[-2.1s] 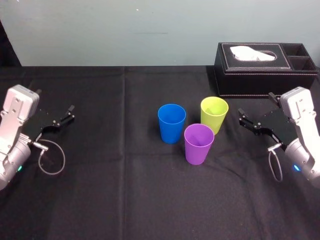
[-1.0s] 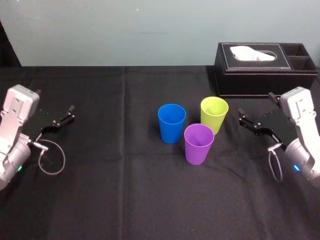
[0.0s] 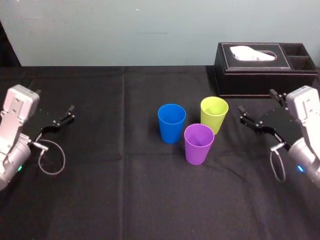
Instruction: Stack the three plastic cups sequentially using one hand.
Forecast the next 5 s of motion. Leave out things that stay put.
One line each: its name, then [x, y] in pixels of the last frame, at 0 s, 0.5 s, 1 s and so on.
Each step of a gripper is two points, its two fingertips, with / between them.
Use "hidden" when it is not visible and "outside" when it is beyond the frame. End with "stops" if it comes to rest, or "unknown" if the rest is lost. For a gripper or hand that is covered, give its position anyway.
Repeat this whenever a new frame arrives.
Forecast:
purple plastic cup: [198, 144] [198, 144] [198, 144] [198, 144] [198, 144] [198, 144] [198, 144] [200, 142] [203, 137] [205, 132] [200, 107]
robot's right gripper: [241, 107]/[270, 92] [240, 129]/[268, 116] [217, 157]/[241, 142] [201, 159]/[223, 144] [194, 156]/[217, 141] [189, 153]/[211, 137] [181, 149]/[204, 133] [181, 149]/[202, 133] [183, 146]/[200, 134] [191, 139]/[208, 126] [187, 109]/[204, 96]

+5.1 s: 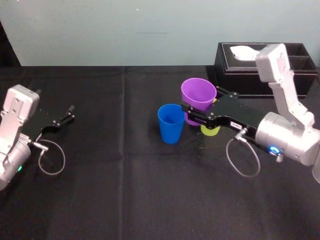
purple plastic cup: [198, 101] [184, 94] [179, 96] [176, 101] [173, 105] [172, 110] [172, 118] stops
robot's right gripper: [183, 105]/[200, 91] [169, 95]/[186, 82] [165, 99]/[181, 86] [163, 104]/[178, 91] [160, 108]/[175, 95] [159, 109]/[175, 95] [157, 111]/[177, 93] [174, 104]/[196, 86] [211, 129]/[236, 114] [213, 136]/[238, 123] [207, 129]/[231, 117]

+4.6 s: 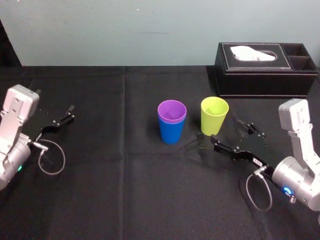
lime green plastic cup: [214, 116] [214, 116] [214, 116] [214, 116] [214, 115] [215, 111] [215, 92] [197, 72] [179, 80] [176, 88] [175, 96]
robot's right gripper: [212, 136]/[237, 124] [206, 128]/[230, 116] [200, 119]/[224, 109] [202, 117]/[226, 108] [203, 116]/[225, 107] [205, 115]/[223, 107] [208, 91]/[227, 82] [186, 72]/[204, 61] [170, 84]/[187, 72] [167, 93]/[184, 81] [166, 98]/[182, 86]

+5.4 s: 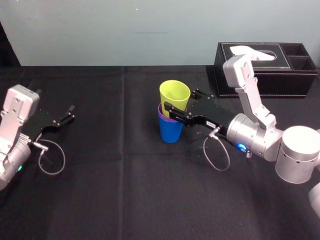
lime green plastic cup: [174, 101] [174, 102] [171, 116] stops
robot's right gripper: [165, 104]/[182, 92] [165, 105]/[182, 92] [163, 106]/[186, 90] [189, 89]/[215, 77] [207, 100]/[234, 89] [203, 116]/[228, 105] stops

